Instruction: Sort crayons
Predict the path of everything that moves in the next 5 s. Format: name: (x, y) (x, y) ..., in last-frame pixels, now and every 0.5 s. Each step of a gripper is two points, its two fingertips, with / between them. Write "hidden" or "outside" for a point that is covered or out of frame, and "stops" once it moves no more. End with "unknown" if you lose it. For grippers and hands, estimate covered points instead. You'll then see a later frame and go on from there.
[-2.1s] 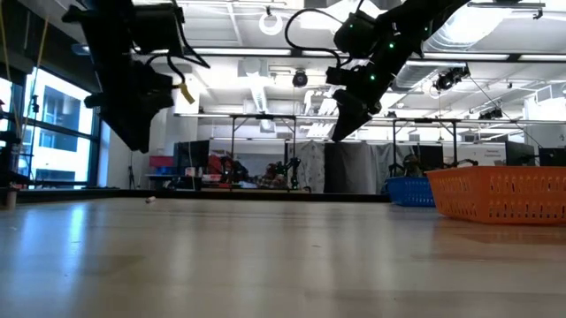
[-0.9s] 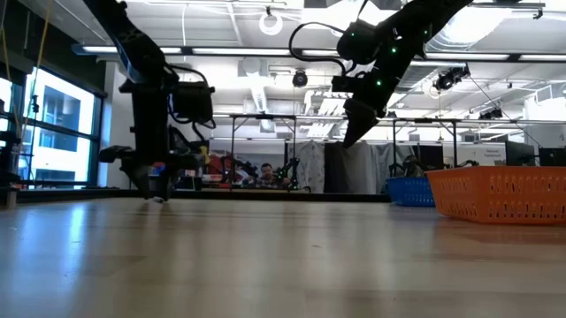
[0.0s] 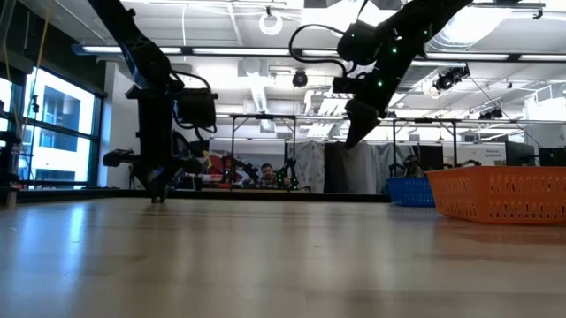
dark crayon: (157, 201) (160, 185) (190, 116) (220, 47) (239, 16) (251, 10) (261, 10) (268, 11) (310, 47) (378, 107) (414, 153)
robot's left gripper: (149, 210)/(153, 210) (158, 190)/(158, 190) (219, 94)/(219, 94) (236, 30)/(236, 30) (233, 18)/(233, 18) (254, 8)/(254, 7) (263, 3)/(263, 3) (270, 4)/(270, 4) (269, 3)/outside (258, 9)/(270, 0) (258, 18)/(269, 11)
robot's right gripper: (347, 148)/(350, 146) (350, 147)/(353, 145) (346, 84)/(348, 89) (293, 21)/(291, 28) outside outside outside outside outside (357, 99)/(357, 99) (406, 152)/(406, 152)

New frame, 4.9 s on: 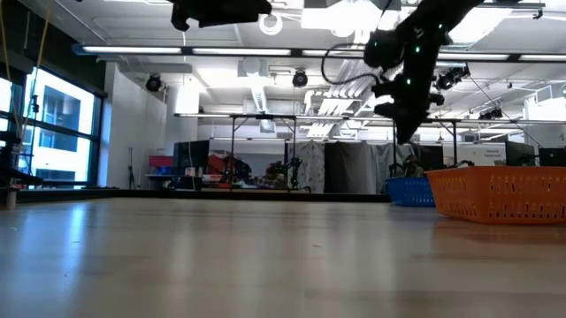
dark crayon: (413, 148) (417, 172) hidden hidden hidden hidden hidden hidden hidden hidden hidden
robot's left gripper: (258, 16)/(269, 8) (258, 18)/(269, 12) (258, 19)/(269, 12) (258, 19)/(269, 12) (258, 19)/(269, 12) (258, 19)/(269, 12) (258, 19)/(269, 13) (258, 21)/(269, 14) (258, 25)/(268, 18) (266, 26)/(275, 17) (271, 47)/(276, 36)
robot's right gripper: (403, 142)/(403, 142) (411, 173)/(411, 173) (412, 175)/(415, 173) (400, 129)/(406, 131) (402, 46)/(398, 56) (429, 55)/(420, 65) (430, 93)/(422, 102) (441, 114)/(432, 122) (448, 65)/(438, 74) (448, 71)/(438, 81) (448, 71)/(438, 81)

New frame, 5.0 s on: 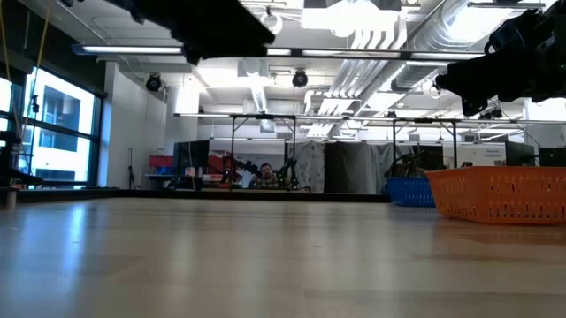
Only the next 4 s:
robot's left gripper: (271, 47)/(276, 36) (176, 85)/(180, 72) (153, 46)/(144, 29) (138, 44)/(126, 27) (120, 40)/(101, 21) (108, 52)/(85, 32) (106, 54)/(81, 36) (110, 57)/(87, 38) (109, 57)/(86, 38)

